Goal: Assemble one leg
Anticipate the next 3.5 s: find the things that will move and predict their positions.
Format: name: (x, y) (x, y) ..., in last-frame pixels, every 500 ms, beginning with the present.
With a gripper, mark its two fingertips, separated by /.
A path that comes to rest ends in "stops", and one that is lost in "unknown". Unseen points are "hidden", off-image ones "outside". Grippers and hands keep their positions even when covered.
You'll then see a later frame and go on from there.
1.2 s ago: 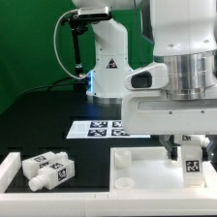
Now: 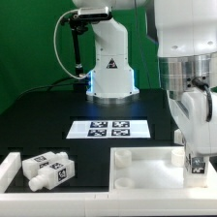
gripper: (193, 156)/(197, 164) (183, 156)/(212, 167) (176, 159)/(215, 165) (178, 161)/(211, 163) (187, 160)/(203, 163) (194, 159)/(199, 166) (198, 159)/(197, 167) (198, 158)/(196, 167)

